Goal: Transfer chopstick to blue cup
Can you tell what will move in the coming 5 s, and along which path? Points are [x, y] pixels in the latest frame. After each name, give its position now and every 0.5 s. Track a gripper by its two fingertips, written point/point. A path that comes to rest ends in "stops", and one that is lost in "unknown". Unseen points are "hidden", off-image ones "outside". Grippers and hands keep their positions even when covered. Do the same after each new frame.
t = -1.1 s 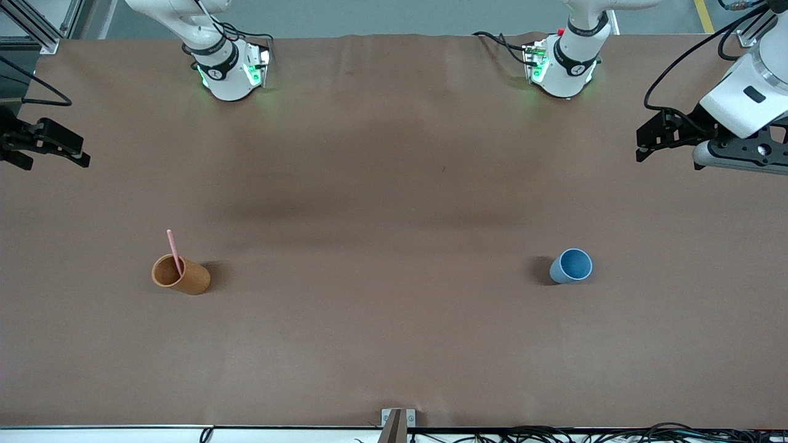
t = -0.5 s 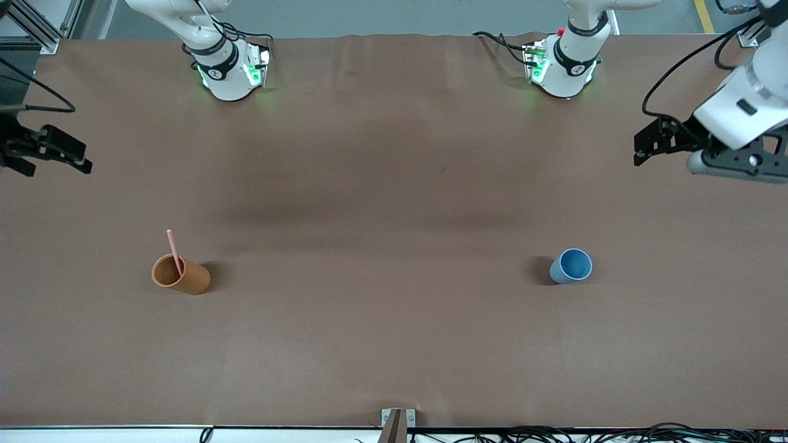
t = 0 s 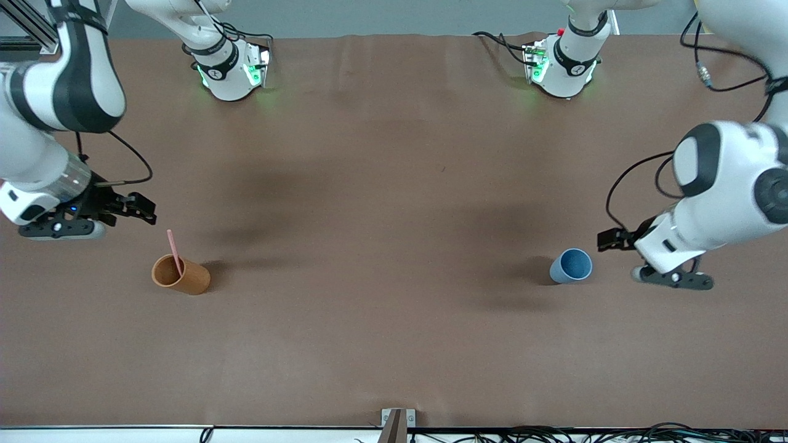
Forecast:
pink chopstick: [177, 258] [177, 258] [177, 258] [176, 258] [174, 257] [166, 253] [136, 228] [114, 201] [110, 187] [109, 191] [147, 195]
blue cup: [571, 266] [571, 266] [572, 266] [571, 270] [518, 255] [441, 231] [403, 225] [399, 231] [404, 236] stops
robot's left gripper: [601, 248]/[641, 254] [573, 262]/[607, 266] [573, 266]/[593, 268] [587, 274]/[588, 274] [530, 256]/[531, 256] [442, 221]/[444, 221] [409, 220]/[411, 219] [412, 231]/[413, 230] [408, 237]/[422, 232] [445, 252]/[484, 244] [551, 234]/[597, 235]
robot's right gripper: [116, 220]/[154, 218] [140, 232]/[168, 232] [153, 235]/[171, 234] [156, 233]/[171, 232] [162, 231]/[168, 231] [154, 228]/[158, 228] [107, 192]/[112, 192] [81, 151]/[86, 151] [81, 150]/[86, 150] [79, 155]/[84, 155] [112, 160]/[117, 160]

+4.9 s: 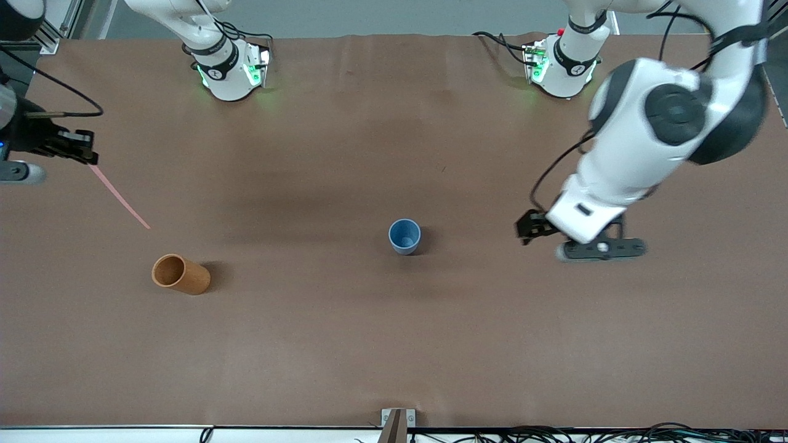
pink chopstick: [119, 194] [253, 197] [349, 215] [392, 215] [398, 213] [398, 216] stops
robot's left gripper: [526, 240]/[570, 239] [624, 190]/[676, 199] [644, 164]/[698, 174] [639, 167]/[692, 176] stops
robot's right gripper: [94, 157]/[99, 157] [243, 157]/[248, 158] [355, 180]/[360, 181] [394, 180]/[398, 181] [399, 177]/[403, 178] [398, 188]/[402, 188] [392, 191]/[411, 193] [322, 189]/[365, 198] [164, 193]/[212, 199] [71, 156]/[120, 162] [32, 150]/[84, 157]

